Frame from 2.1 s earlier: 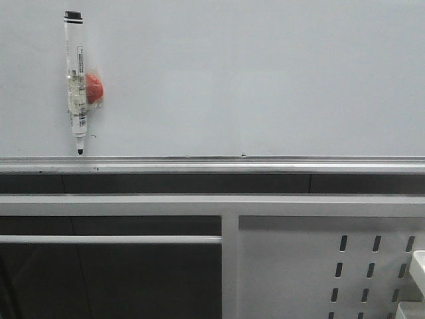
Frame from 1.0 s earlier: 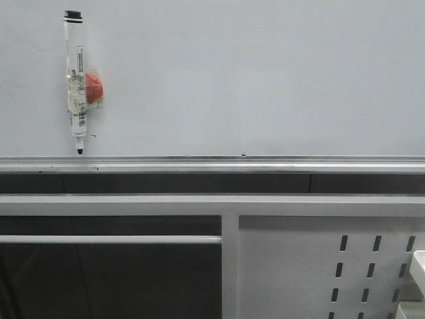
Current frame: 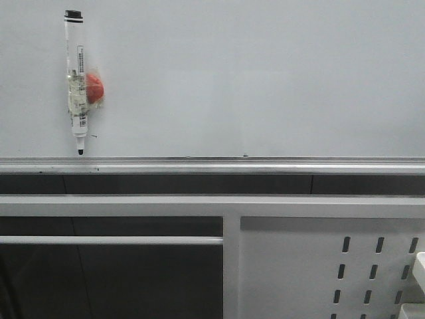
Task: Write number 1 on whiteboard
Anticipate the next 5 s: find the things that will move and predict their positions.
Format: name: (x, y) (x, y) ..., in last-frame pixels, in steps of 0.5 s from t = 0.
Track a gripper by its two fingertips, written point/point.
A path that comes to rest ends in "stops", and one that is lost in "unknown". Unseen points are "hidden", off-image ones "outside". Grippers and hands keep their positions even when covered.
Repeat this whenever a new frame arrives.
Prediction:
white marker with taped red magnet: (78, 83) (78, 83) (78, 83) (78, 83) (78, 83) (78, 82) (81, 78) (157, 62) (250, 44) (240, 73) (235, 82)
left gripper: outside outside outside (85, 106)/(59, 104) (98, 107)/(73, 108) (110, 108)/(86, 113) (119, 112)/(96, 114) (179, 120)/(156, 115) (252, 128)/(229, 116) (232, 158)/(213, 143) (227, 163)/(207, 148)
right gripper: outside outside outside outside outside outside outside outside outside (291, 5)/(312, 1) (214, 48)/(263, 50)

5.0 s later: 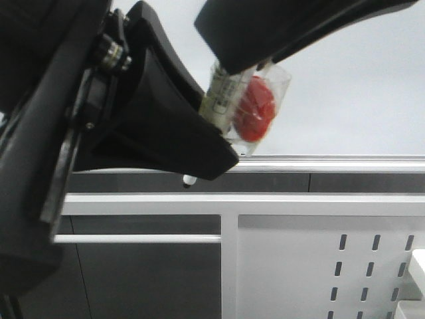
white marker with taped red magnet: (235, 82) (221, 104) (235, 58) (288, 3) (285, 2) (253, 1) (270, 1) (292, 1) (291, 2) (288, 4) (286, 12)
left gripper: (227, 163)/(207, 148) (225, 154)/(197, 136) (244, 98)/(206, 83) outside outside outside outside outside outside outside outside
right gripper: (214, 48)/(262, 50) (233, 66)/(262, 62) (229, 53)/(256, 50) outside outside outside (382, 9)/(375, 0) (360, 18)/(347, 0) (352, 18)/(335, 0) (336, 25)/(313, 0) (323, 36)/(299, 2)

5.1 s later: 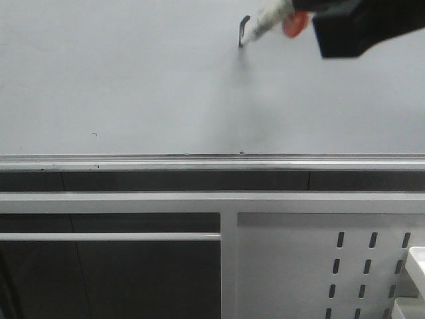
white marker with taped red magnet: (286, 13) (277, 108) (243, 62) (194, 5) hidden hidden hidden hidden hidden hidden hidden
right gripper: (321, 39)/(296, 2) (288, 147)/(272, 104) (288, 113)/(266, 81) outside outside outside outside outside outside outside outside

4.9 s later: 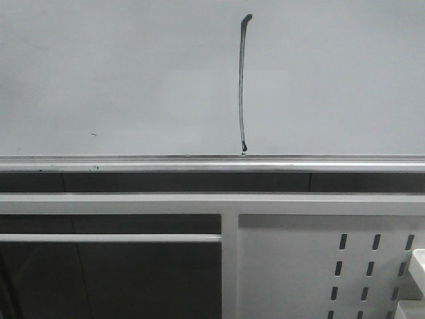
white marker with taped red magnet: hidden hidden (127, 12) hidden hidden hidden (163, 8) (149, 18) (148, 34) (156, 30) (164, 29)
left gripper: outside outside (131, 41)/(116, 39) outside outside outside (187, 2)/(168, 10) (183, 8)/(158, 34) (182, 20)/(157, 52) (192, 10)/(168, 47) (201, 8)/(175, 47)

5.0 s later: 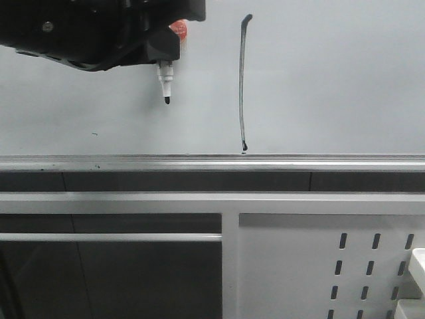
left gripper: (201, 8)/(175, 47) (200, 9)/(173, 47) (200, 5)/(187, 40) outside outside outside outside outside outside outside outside

